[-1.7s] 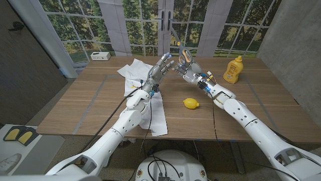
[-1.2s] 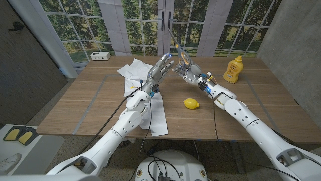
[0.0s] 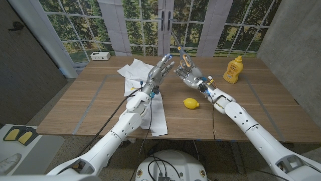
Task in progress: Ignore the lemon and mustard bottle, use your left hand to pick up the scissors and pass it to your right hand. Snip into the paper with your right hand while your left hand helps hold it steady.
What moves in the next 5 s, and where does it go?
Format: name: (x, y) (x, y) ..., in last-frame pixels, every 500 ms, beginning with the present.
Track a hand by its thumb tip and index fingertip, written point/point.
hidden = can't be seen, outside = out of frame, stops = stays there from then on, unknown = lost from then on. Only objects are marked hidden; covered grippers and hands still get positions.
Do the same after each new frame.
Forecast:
grey and orange scissors: (183, 53) (182, 53) (182, 53) (183, 53) (185, 52) (188, 51) (191, 51) (192, 50) (194, 50) stops
right robot hand: (187, 60)/(180, 65) (187, 60)/(179, 63) (186, 59)/(179, 62) (187, 59)/(179, 62) (189, 58)/(181, 60) (192, 57)/(182, 58) (194, 56)/(183, 57) (195, 55)/(185, 55) stops

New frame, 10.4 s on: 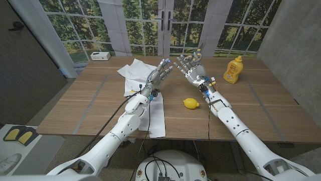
left robot hand: (172, 67)/(168, 59) (172, 66)/(168, 59) (172, 66)/(168, 58) (171, 65)/(167, 58) (170, 65)/(166, 57) (170, 65)/(166, 57) (169, 64)/(165, 56) (167, 61)/(163, 53) (163, 57)/(159, 49) (157, 55)/(154, 47) (152, 57)/(149, 48)

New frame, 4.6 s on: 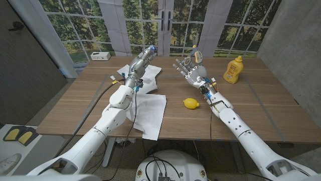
grey and orange scissors: (194, 53) (192, 56) (191, 58) (190, 61) (189, 63) (189, 65) (188, 66) (187, 68) (186, 68) stops
left robot hand: (155, 54)/(152, 46) (151, 58)/(148, 48) (147, 61)/(143, 50) (144, 62)/(139, 52) (140, 62)/(137, 53) (137, 64)/(136, 55) (135, 62)/(132, 55) (134, 64)/(128, 53) (133, 64)/(128, 55) (133, 65)/(128, 56) (135, 68)/(130, 58)
right robot hand: (199, 55)/(186, 60) (197, 58)/(185, 63) (196, 60)/(183, 65) (194, 63)/(182, 68) (193, 65)/(181, 70) (193, 66)/(181, 71) (193, 68)/(180, 73) (192, 69)/(179, 74) (191, 69)/(177, 75) (189, 70)/(176, 76) (189, 71)/(175, 77)

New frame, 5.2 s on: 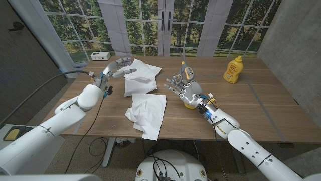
left robot hand: (136, 70)/(130, 59) (137, 73)/(131, 61) (138, 76)/(133, 63) (138, 77)/(133, 64) (138, 79)/(134, 66) (137, 80)/(135, 67) (136, 82)/(136, 68) (136, 83)/(137, 69) (138, 83)/(139, 70) (140, 83)/(142, 71) (142, 85)/(143, 73)

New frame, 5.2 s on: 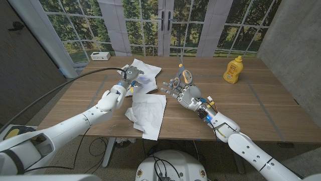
white paper sheet with cuts: (139, 72) (139, 72) (139, 72) (139, 72) (139, 72) (139, 72) (138, 71) (138, 70) (139, 72) (141, 68) (143, 63)
left robot hand: (142, 85)/(143, 73) (142, 85)/(144, 73) (144, 84)/(146, 73) (144, 85)/(146, 75) (144, 85)/(146, 76) (144, 84)/(146, 78) (144, 84)/(146, 79) (144, 83)/(146, 80) (144, 82)/(146, 79) (143, 78)/(146, 75) (142, 74)/(145, 71)

